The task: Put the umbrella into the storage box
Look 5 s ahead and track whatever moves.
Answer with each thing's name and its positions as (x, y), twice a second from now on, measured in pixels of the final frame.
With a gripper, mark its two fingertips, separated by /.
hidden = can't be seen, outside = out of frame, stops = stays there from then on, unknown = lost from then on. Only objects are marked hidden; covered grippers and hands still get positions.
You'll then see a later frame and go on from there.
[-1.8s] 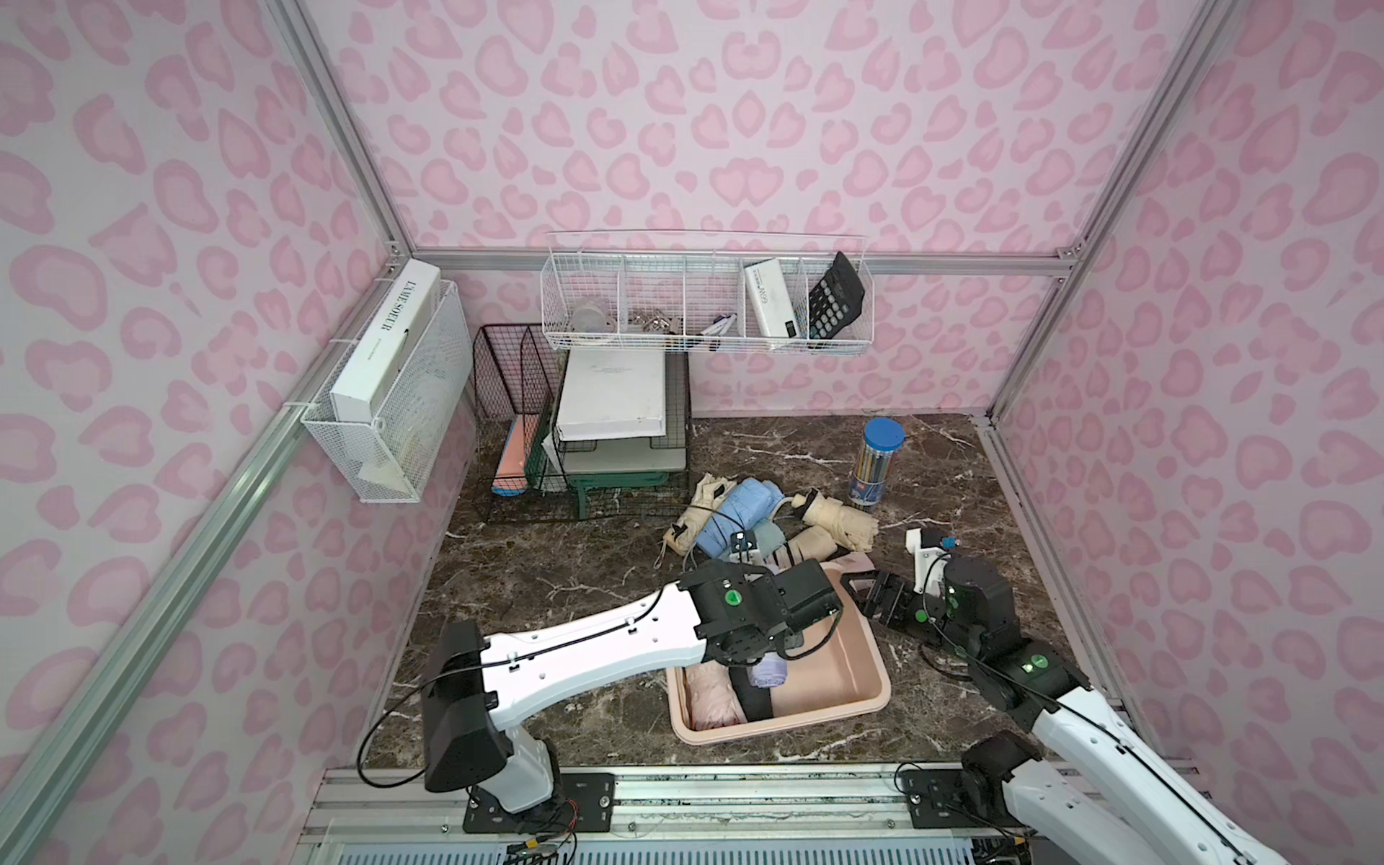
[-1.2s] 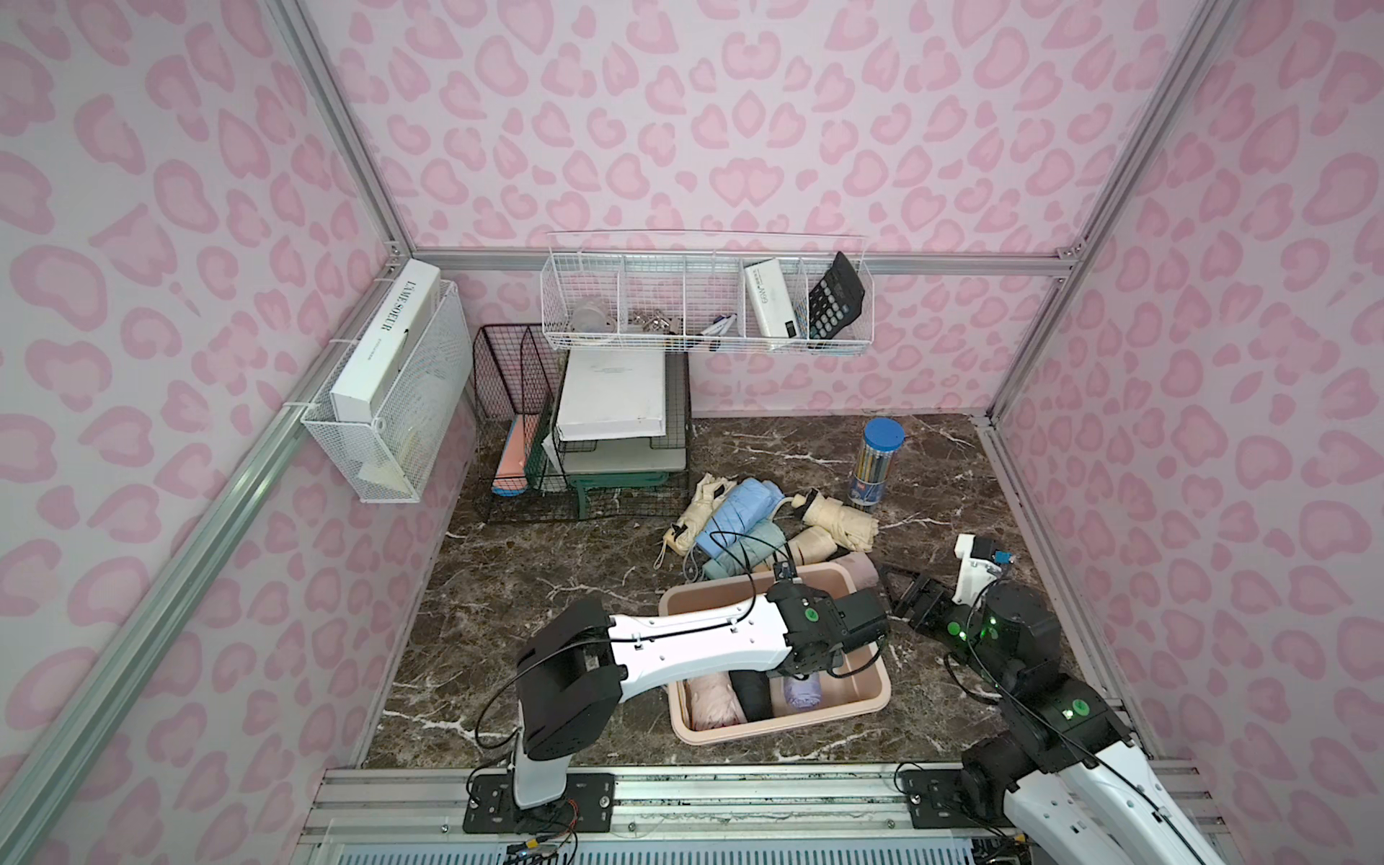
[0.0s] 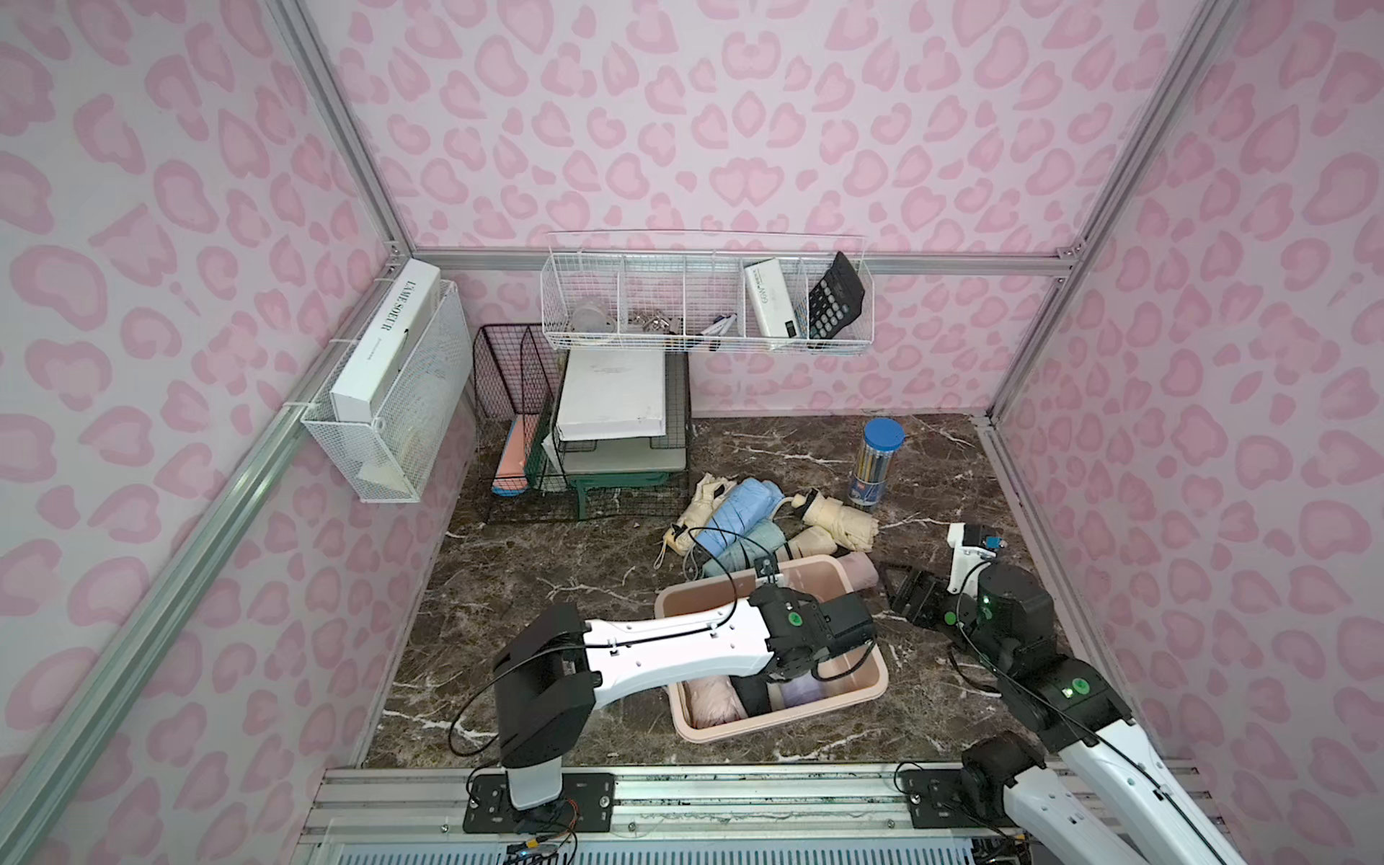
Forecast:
pink storage box: (770, 649) (770, 649) (756, 654) (733, 658) (729, 655) (724, 657) (666, 662) (664, 652) stops
lavender folded umbrella: (796, 662) (793, 660) (778, 663) (759, 664) (755, 660) (752, 662) (701, 666) (697, 656) stops
pink folded umbrella with dark stripes: (833, 577) (833, 577) (833, 578) (833, 580) (833, 580) (833, 580) (830, 580) (830, 582) (833, 584) (833, 612) (833, 614)
black folded umbrella: (746, 673) (746, 671) (734, 673) (715, 678) (712, 677) (709, 679) (655, 683) (653, 673) stops
pale peach folded umbrella: (712, 681) (712, 681) (698, 688) (679, 696) (679, 696) (677, 698) (619, 701) (616, 691) stops
robot's left gripper: (757, 644)/(802, 634) (724, 627)/(769, 618) (603, 650)/(659, 636) (569, 687)/(627, 666) (604, 678)/(653, 659) (614, 674)/(630, 667) (558, 673)/(566, 669) (558, 663)/(566, 659) stops
robot's right gripper: (879, 566)/(913, 577) (836, 590)/(869, 590) (795, 608)/(822, 603) (775, 558)/(807, 550) (801, 540)/(835, 534) (810, 535)/(845, 530) (804, 530)/(833, 507) (822, 579)/(834, 542) (824, 598)/(835, 563) (826, 641)/(835, 602) (818, 632)/(827, 594)

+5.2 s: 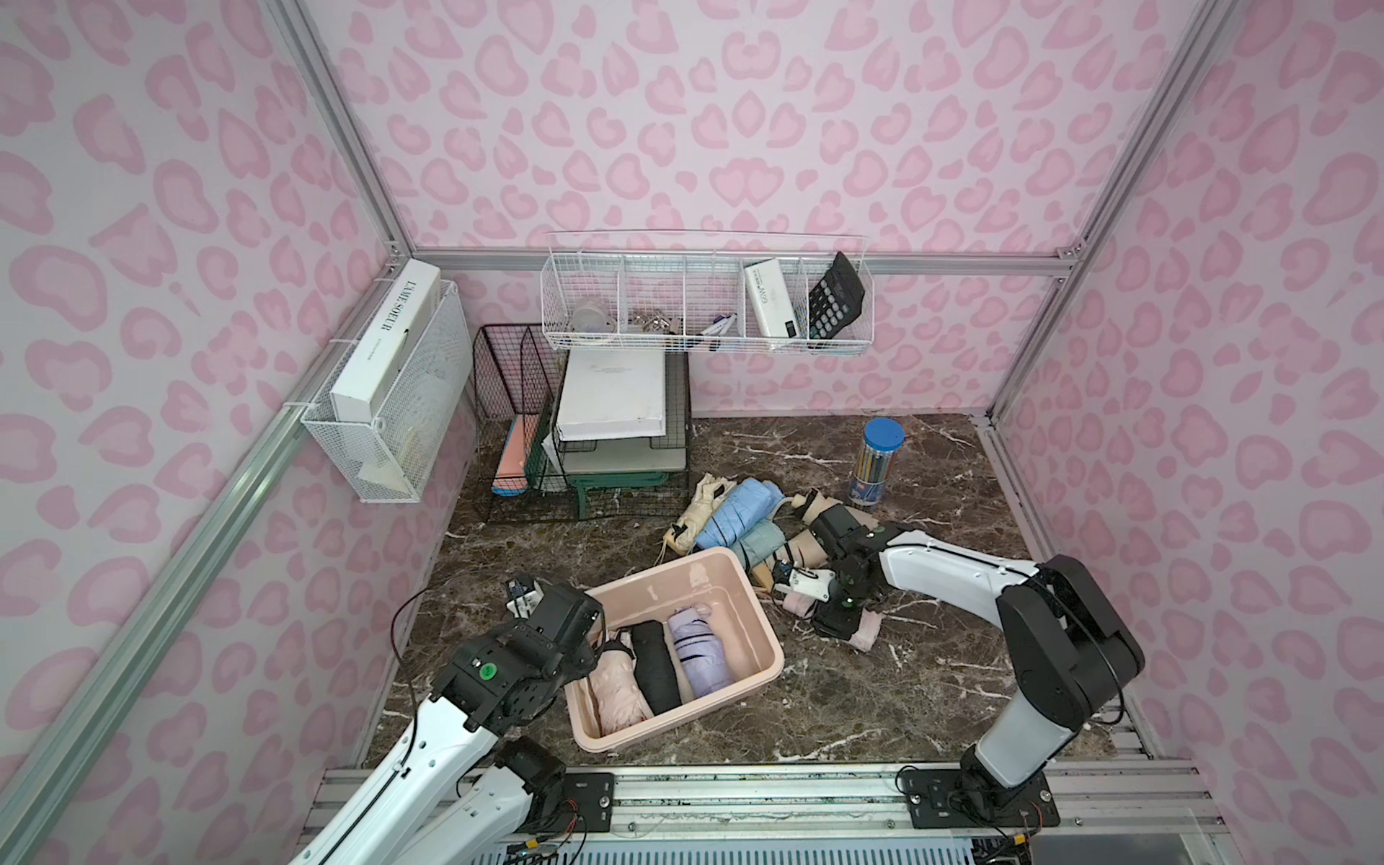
pink storage box: (666, 649) (666, 649) (666, 649) (666, 649) (683, 654) (716, 662) (737, 663) stops
lavender folded umbrella: (699, 653) (699, 653) (699, 653) (699, 653) (715, 660) (743, 672) (761, 676) stops
pink folded umbrella with dark stripes: (833, 614) (830, 616) (830, 615) (834, 599) (840, 569) (832, 570) (809, 623) (797, 660) stops
black folded umbrella: (655, 668) (655, 668) (655, 668) (655, 668) (669, 672) (695, 680) (715, 684) stops
pale peach folded umbrella: (619, 686) (619, 686) (619, 686) (619, 686) (632, 689) (657, 694) (677, 698) stops
robot's left gripper: (564, 656)/(571, 652) (564, 656)/(571, 652) (564, 656)/(571, 652) (564, 656)/(571, 652) (579, 651)/(587, 648) (617, 659)/(625, 657) (639, 657)/(647, 654) stops
robot's right gripper: (819, 634)/(828, 603) (820, 640)/(829, 610) (820, 636)/(828, 615) (816, 618)/(829, 600) (829, 580)/(849, 568) (795, 556)/(816, 547) (770, 641)/(791, 631) (774, 656)/(796, 647) (775, 659)/(802, 649) (765, 649)/(788, 639) (769, 665)/(785, 658)

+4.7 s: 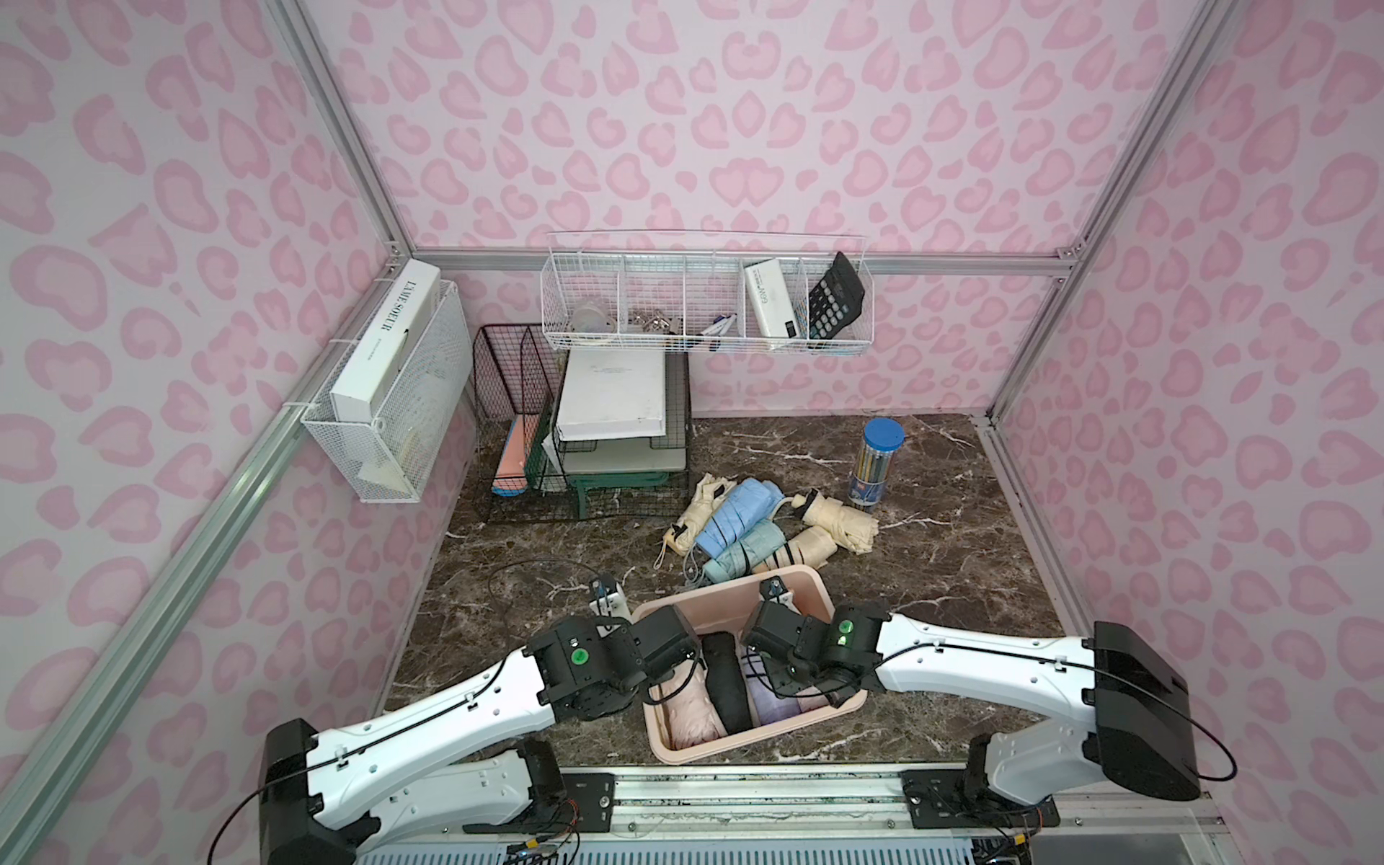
pink storage box: (750, 662) (741, 662) (706, 670) (679, 675) (672, 675) stops
lavender folded umbrella: (768, 677) (759, 677) (725, 681) (700, 683) (694, 683) (693, 680) stops
pink folded umbrella with dark stripes: (805, 662) (794, 662) (760, 663) (735, 664) (729, 664) (728, 660) stops
beige folded umbrella with dark stripes: (794, 558) (794, 558) (794, 558) (794, 559) (795, 563) (798, 576) (802, 596) stops
black folded umbrella: (727, 683) (719, 682) (686, 688) (663, 693) stops
pale peach folded umbrella: (690, 698) (683, 698) (649, 709) (625, 715) stops
robot's left gripper: (638, 658)/(646, 655) (633, 659)/(641, 656) (592, 670)/(600, 667) (562, 678)/(570, 675) stops
robot's right gripper: (775, 663)/(793, 656) (761, 658)/(783, 649) (771, 549)/(801, 543) (811, 534)/(832, 535) (786, 523)/(798, 521) (800, 550)/(811, 548) (799, 585)/(817, 582) (771, 592)/(801, 565) (780, 611)/(801, 574) (783, 614)/(802, 581) (782, 613)/(796, 585)

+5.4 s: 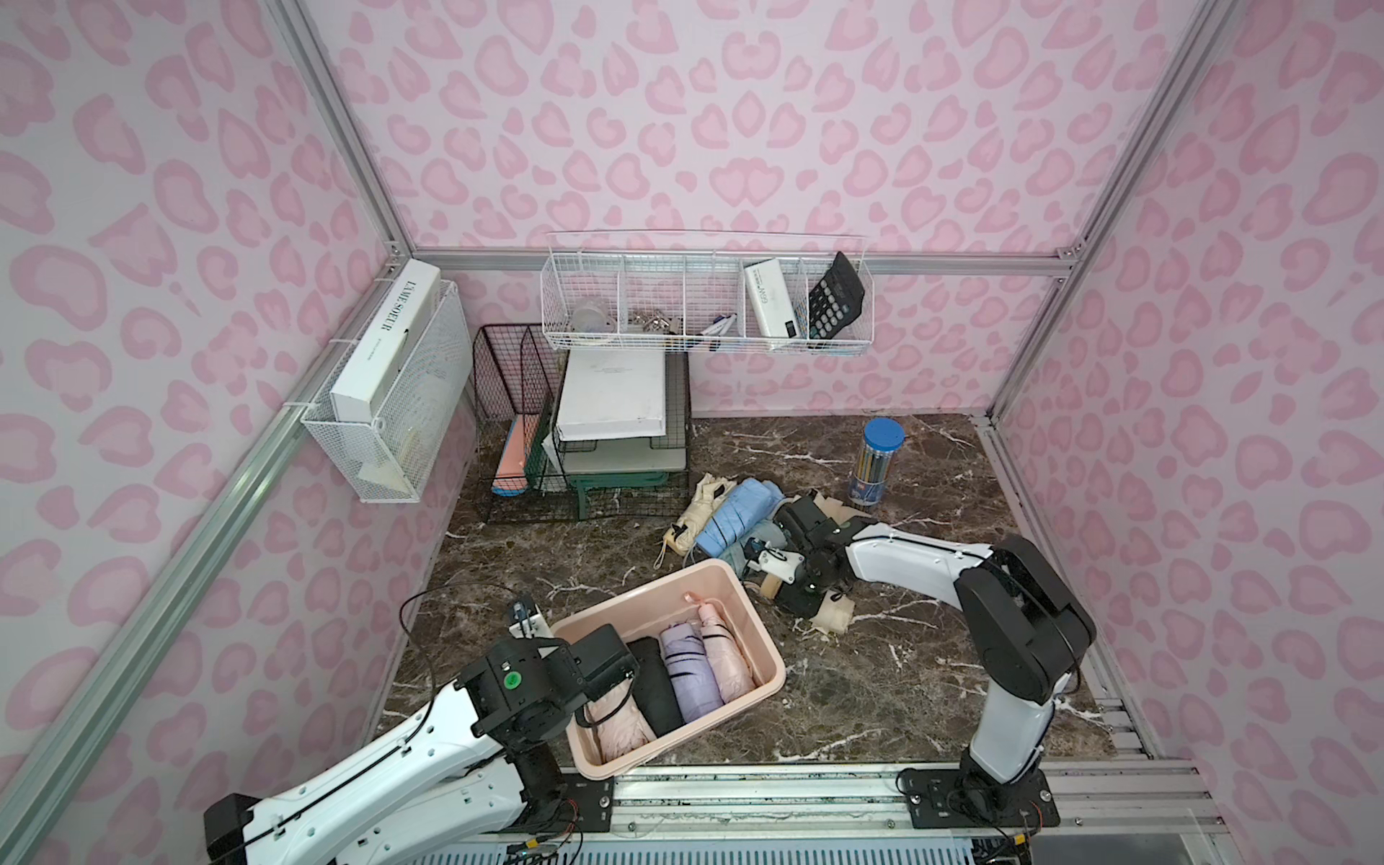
pink storage box: (668, 668) (670, 666) (675, 664) (679, 662) (679, 662) (680, 661) (687, 659) (707, 653) (755, 638) (801, 620) (805, 619)
lavender folded umbrella: (690, 673) (692, 671) (696, 669) (699, 668) (699, 668) (699, 668) (706, 667) (724, 663) (767, 650) (810, 633) (814, 632)
pink folded umbrella with dark stripes: (724, 653) (726, 651) (730, 650) (733, 649) (733, 649) (734, 649) (741, 649) (759, 646) (802, 635) (846, 620) (850, 617)
beige folded umbrella with dark stripes: (807, 601) (819, 612) (819, 618) (817, 621) (817, 621) (819, 621) (828, 604) (838, 575) (827, 573) (806, 592) (789, 602)
black folded umbrella: (653, 688) (655, 686) (659, 683) (662, 681) (662, 681) (663, 681) (669, 678) (687, 672) (732, 658) (775, 640) (777, 637)
pale peach folded umbrella: (616, 711) (618, 708) (622, 703) (625, 701) (625, 701) (626, 700) (633, 696) (650, 688) (694, 669) (740, 648) (741, 646)
robot's left gripper: (555, 679)/(563, 675) (556, 675)/(564, 671) (566, 669)/(574, 665) (567, 668)/(575, 664) (567, 667)/(575, 664) (567, 667)/(575, 663) (571, 663)/(579, 660) (594, 648)/(601, 645) (646, 632)/(653, 629) (700, 612)/(712, 607) (656, 614)/(705, 594)
robot's right gripper: (786, 611)/(797, 588) (802, 603)/(807, 595) (803, 614)/(826, 591) (803, 636)/(831, 610) (804, 636)/(826, 615) (811, 633)/(819, 624) (814, 627)/(826, 617) (827, 575)/(843, 568) (813, 574)/(827, 568) (792, 600)/(807, 594) (775, 617)/(789, 612)

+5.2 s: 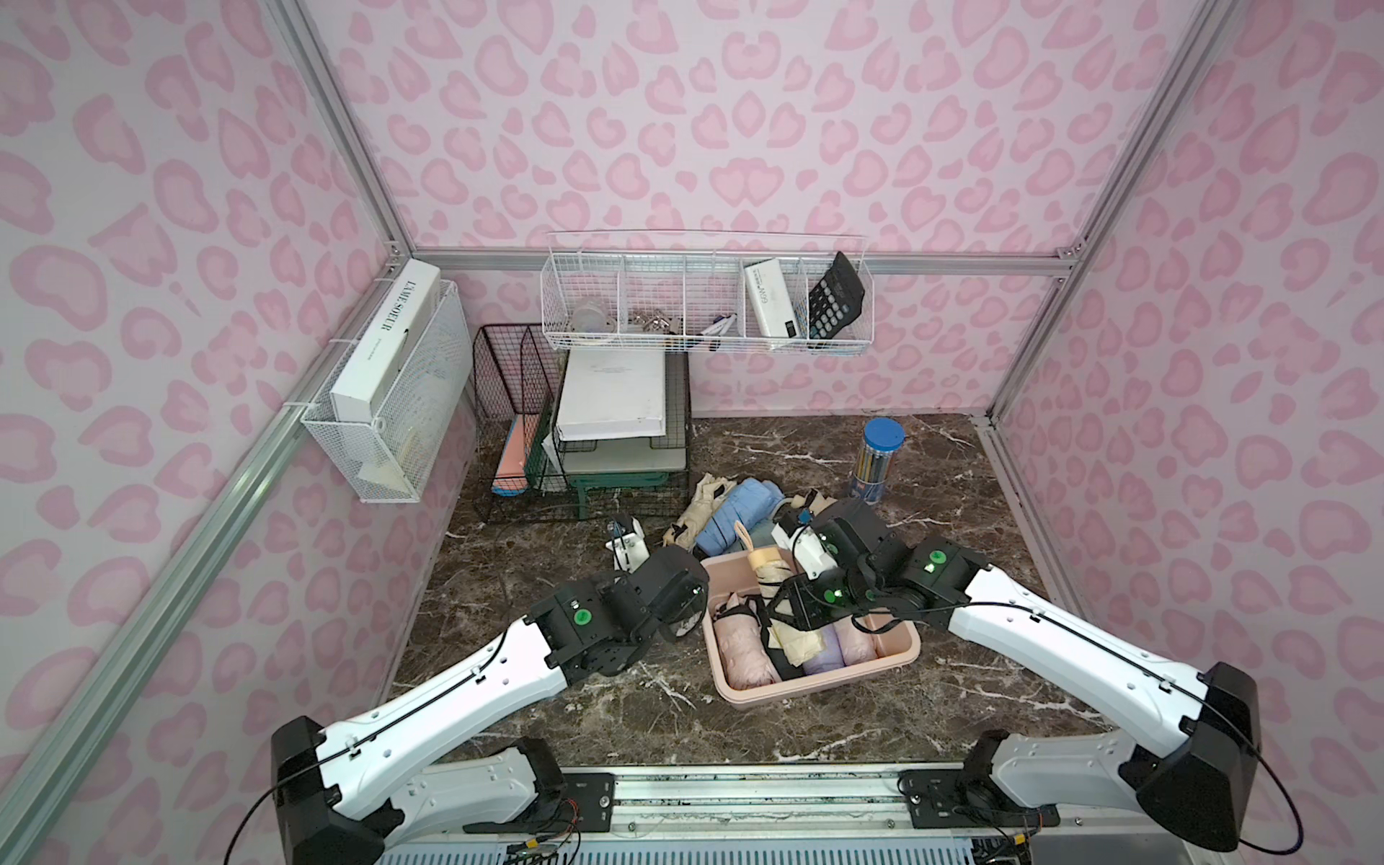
beige folded umbrella with dark stripes: (783, 605) (805, 618) (832, 617) stops
robot's left gripper: (639, 594)/(690, 575) (627, 573)/(680, 557) (621, 566)/(675, 551) (628, 554)/(681, 539) (645, 518)/(699, 520) (689, 503)/(731, 519) (733, 492)/(772, 511) (733, 492)/(770, 514) (734, 496)/(764, 514) (741, 484)/(766, 502) (736, 438)/(766, 451)
robot's right gripper: (769, 611)/(783, 606) (789, 626)/(804, 622) (822, 622)/(839, 618) (812, 621)/(842, 615) (806, 556)/(842, 551) (834, 525)/(869, 526) (846, 521)/(881, 525) stops

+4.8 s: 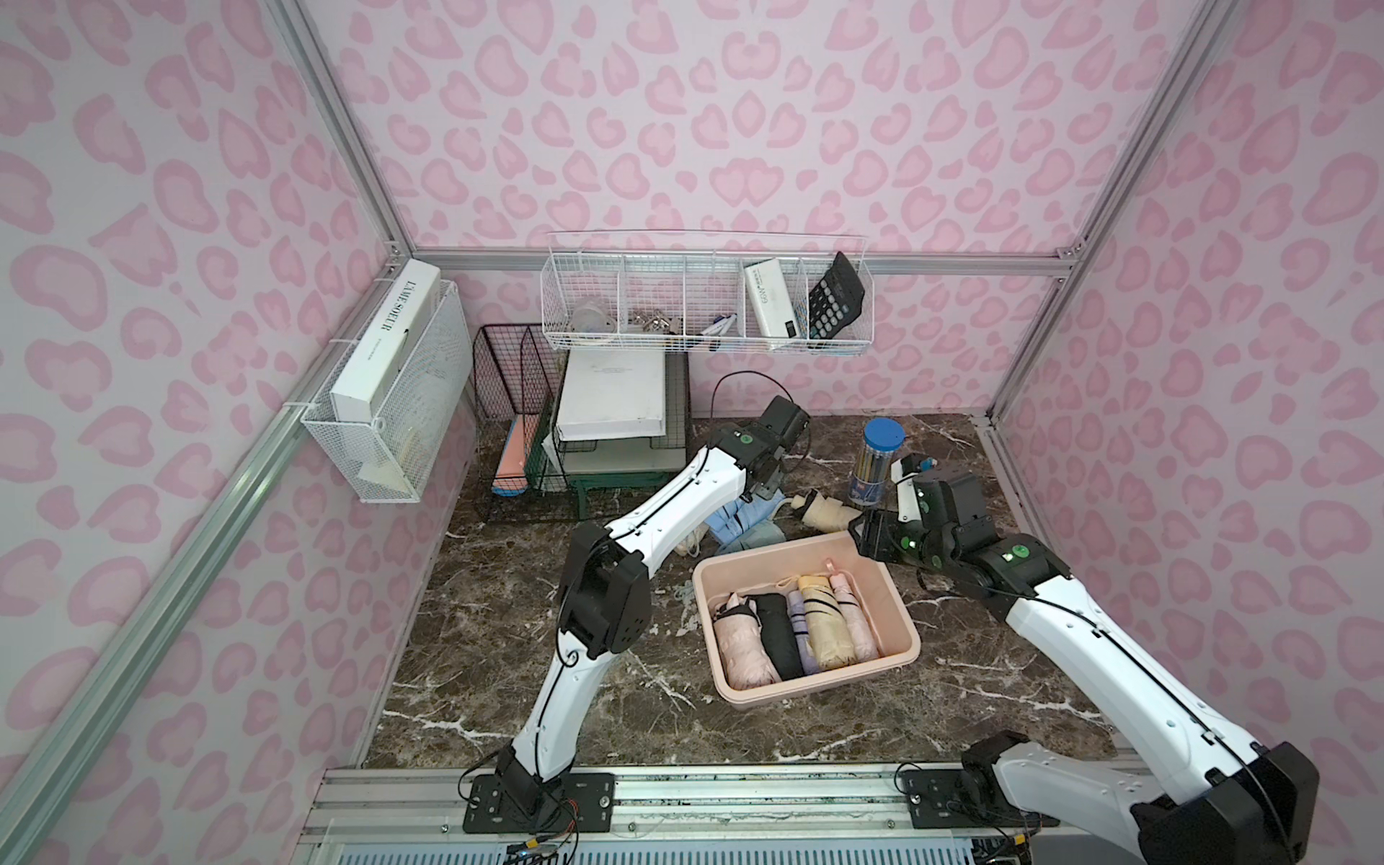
light blue folded umbrella: (740, 506) (735, 478) (734, 496) (736, 490) (741, 487) (759, 478) (765, 517) (770, 549) (772, 561) (771, 564) (766, 573)
robot's left gripper: (737, 460)/(764, 476) (729, 427)/(762, 430) (716, 466)/(746, 455) (715, 468)/(743, 453) (708, 473)/(748, 448) (672, 423)/(728, 438) (734, 496)/(726, 564) (760, 518)/(729, 574) (755, 530)/(730, 570) (750, 533)/(736, 557) (735, 535)/(726, 561)
robot's right gripper: (850, 525)/(885, 530) (816, 524)/(848, 518) (756, 515)/(783, 499) (724, 509)/(743, 499) (725, 498)/(730, 496) (754, 493)/(758, 491) (764, 529)/(767, 526) (753, 566)/(755, 563) (748, 575)/(750, 572) (748, 572)/(752, 567) (771, 525)/(786, 515)

